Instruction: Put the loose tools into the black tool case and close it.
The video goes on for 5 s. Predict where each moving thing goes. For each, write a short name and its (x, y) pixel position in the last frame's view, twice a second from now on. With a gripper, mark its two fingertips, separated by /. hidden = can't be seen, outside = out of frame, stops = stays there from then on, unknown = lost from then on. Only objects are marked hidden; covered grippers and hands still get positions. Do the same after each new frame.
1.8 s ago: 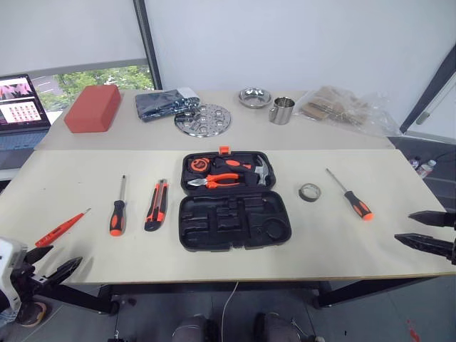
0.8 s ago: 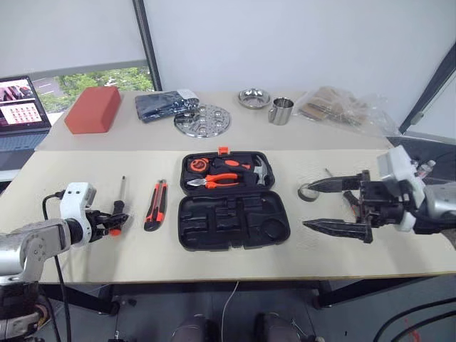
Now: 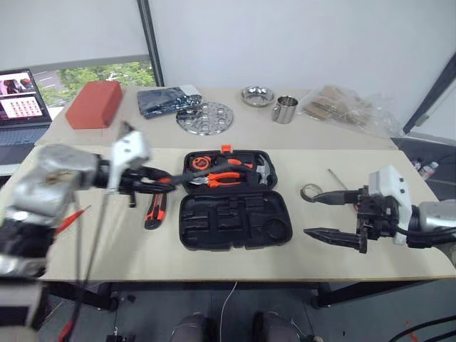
black tool case: (234, 201) (232, 201) (234, 199) (234, 201) (229, 201) (226, 201) (227, 200) (229, 199) (225, 199) (223, 201) (218, 203)
black and orange Phillips screwdriver: (190, 176) (219, 201) (219, 199) (223, 202) (219, 202) (215, 202) (216, 202) (217, 202) (214, 202) (211, 203) (207, 205)
black and orange flathead screwdriver: (354, 199) (352, 198) (353, 198) (354, 199) (349, 197) (347, 193) (287, 186) (241, 206) (238, 207) (233, 209) (229, 210)
orange voltage tester pen: (62, 227) (58, 228) (61, 226) (62, 226) hidden hidden (56, 231) (56, 229) (53, 231) (52, 233) (46, 238)
orange and black utility knife: (157, 204) (155, 204) (157, 203) (158, 204) (154, 205) (152, 207) (152, 206) (153, 204) (150, 204) (149, 206) (143, 210)
left gripper: (172, 177)/(176, 188) (207, 199)/(205, 205) (217, 196)/(215, 199) (224, 193)/(224, 200) (218, 192)/(215, 213) (207, 194)/(204, 225) (182, 202)/(182, 234) (164, 202)/(167, 232) (167, 197)/(170, 227) (169, 196)/(173, 225) (107, 232)/(122, 251)
right gripper: (311, 198)/(304, 230) (316, 193)/(303, 224) (316, 195)/(301, 227) (348, 208)/(327, 231) (373, 209)/(350, 222) (369, 206)/(353, 211) (309, 194)/(303, 201) (265, 200)/(266, 217) (252, 185)/(249, 204) (233, 201)/(231, 209) (240, 191)/(241, 214)

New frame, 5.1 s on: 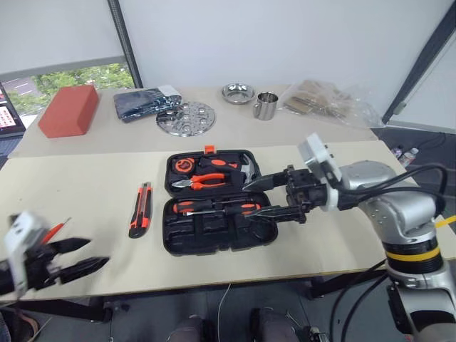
black tool case: (217, 203) (223, 201) (224, 201) (225, 201) (228, 201) (230, 200) stops
black and orange Phillips screwdriver: (206, 205) (212, 204) (212, 203) (214, 203) (216, 202) (219, 201) stops
black and orange flathead screwdriver: (228, 210) (233, 209) (234, 209) (235, 209) (237, 209) (239, 208) stops
orange voltage tester pen: (44, 239) (52, 232) (73, 226) (126, 210) (190, 204) (215, 213) (215, 214) stops
orange and black utility knife: (141, 211) (148, 207) (148, 207) (150, 206) (152, 204) (155, 203) stops
left gripper: (91, 241)/(110, 258) (47, 224)/(70, 242) (54, 213)/(74, 228) (108, 207)/(117, 218) (172, 207)/(172, 215) (202, 212)/(200, 218) (211, 206)/(207, 224) (216, 206)/(213, 216) (217, 207)/(215, 211) stops
right gripper: (242, 188)/(244, 215) (240, 190)/(243, 223) (252, 196)/(252, 231) (271, 205)/(268, 239) (287, 212)/(281, 244) (291, 209)/(280, 240) (292, 209)/(279, 238) (293, 212)/(280, 240) (293, 213)/(278, 240) stops

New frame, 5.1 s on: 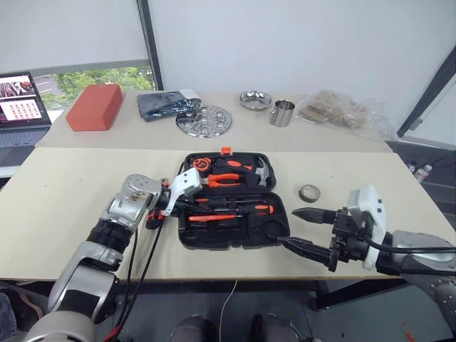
black tool case: (233, 202) (231, 203) (231, 203) (231, 204) (231, 206) (229, 206) (225, 207) (229, 206) (224, 207) (233, 205) (229, 204)
black and orange Phillips screwdriver: (222, 202) (219, 204) (219, 204) (219, 206) (219, 207) (217, 208) (213, 208) (217, 207) (213, 209) (222, 206) (217, 206)
orange voltage tester pen: (214, 217) (211, 219) (211, 219) (210, 221) (210, 223) (208, 223) (204, 224) (207, 223) (203, 224) (211, 222) (207, 222)
orange and black utility knife: (158, 204) (157, 204) (157, 204) (157, 204) (157, 204) (155, 206) (152, 207) (156, 206) (141, 207) (185, 212) (220, 239)
left gripper: (214, 209)/(212, 212) (204, 210)/(202, 214) (220, 212)/(218, 214) (219, 214)/(217, 216) (218, 215)/(216, 218) (189, 215)/(192, 222) (139, 207)/(152, 219) (151, 197)/(165, 198) (145, 199)/(154, 203) (194, 206)/(190, 217) (222, 234)/(227, 247)
right gripper: (291, 212)/(276, 239) (293, 215)/(278, 242) (293, 215)/(278, 242) (292, 216)/(277, 242) (292, 217)/(277, 243) (286, 209)/(272, 236) (276, 195)/(264, 225) (265, 200)/(256, 230) (268, 202)/(256, 232) (275, 219)/(266, 252) (279, 225)/(266, 256)

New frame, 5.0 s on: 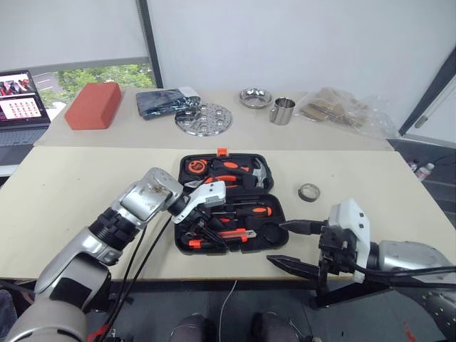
roll of black tape: (309, 192) (312, 193) (315, 195) (313, 194) (310, 193) (299, 202) (265, 230) (257, 236) (257, 237) (269, 234) (273, 233)
left gripper: (222, 234)/(227, 247) (224, 219)/(224, 229) (225, 239)/(223, 243) (213, 195)/(211, 217) (206, 182)/(206, 210) (205, 188)/(205, 217) (206, 195)/(205, 225) (208, 198)/(205, 228) (207, 196)/(205, 226) stops
right gripper: (279, 225)/(266, 256) (281, 229)/(268, 259) (283, 227)/(269, 258) (320, 201)/(303, 224) (319, 189)/(303, 205) (301, 200)/(294, 206) (272, 224)/(268, 236) (266, 225)/(262, 246) (257, 236)/(257, 255) (266, 240)/(265, 247) (272, 233)/(270, 251)

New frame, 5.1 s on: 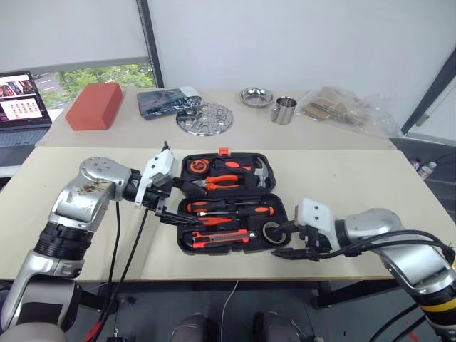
black tool case: (231, 204) (231, 204) (229, 211) (224, 224) (227, 214) (231, 203) (235, 192) (238, 192) (239, 204) (246, 216) (246, 214)
black and orange Phillips screwdriver: (219, 205) (219, 205) (217, 212) (212, 222) (216, 216) (220, 208) (224, 201) (225, 198) (224, 202) hidden hidden
black and orange flathead screwdriver: (240, 211) (240, 211) (239, 219) (237, 233) (239, 226) (242, 218) (245, 209) (247, 207) (245, 211) hidden hidden
orange voltage tester pen: (209, 220) (209, 220) (205, 227) (201, 239) (204, 232) (209, 224) (213, 216) (215, 211) (212, 213) hidden hidden
orange and black utility knife: (220, 238) (220, 238) (216, 245) (209, 260) (213, 252) (218, 242) (222, 233) (223, 229) (219, 232) hidden hidden
roll of black tape: (274, 232) (274, 232) (273, 242) (267, 260) (269, 251) (273, 241) (276, 231) (276, 229) (272, 235) hidden hidden
left gripper: (207, 193)/(205, 224) (167, 205)/(171, 218) (173, 222)/(172, 227) (164, 235)/(163, 239) (164, 206)/(165, 213) (178, 183)/(177, 189) (192, 160)/(190, 165) (187, 160)/(189, 168) (173, 170)/(179, 180) (157, 182)/(163, 189) (206, 194)/(204, 198)
right gripper: (272, 231)/(271, 252) (294, 210)/(292, 214) (286, 222)/(286, 227) (289, 238)/(288, 242) (301, 212)/(297, 220) (291, 187)/(290, 195) (281, 162)/(282, 170) (291, 171)/(287, 179) (298, 200)/(290, 210) (293, 251)/(289, 262) (282, 225)/(281, 228)

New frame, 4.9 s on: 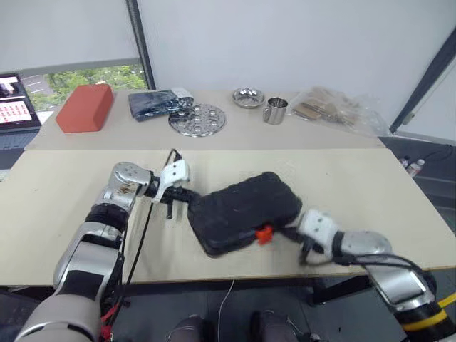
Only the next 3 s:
left gripper: (200, 196)/(198, 200) (230, 186)/(229, 189) (244, 204)/(243, 207) (248, 208)/(247, 211) (249, 206)/(247, 210) (241, 201)/(239, 207) (209, 191)/(208, 204)
right gripper: (279, 228)/(277, 231) (298, 214)/(296, 217) (284, 232)/(283, 235) (281, 246)/(280, 249) (269, 235)/(267, 238) (274, 223)/(272, 227) (308, 227)/(301, 239)

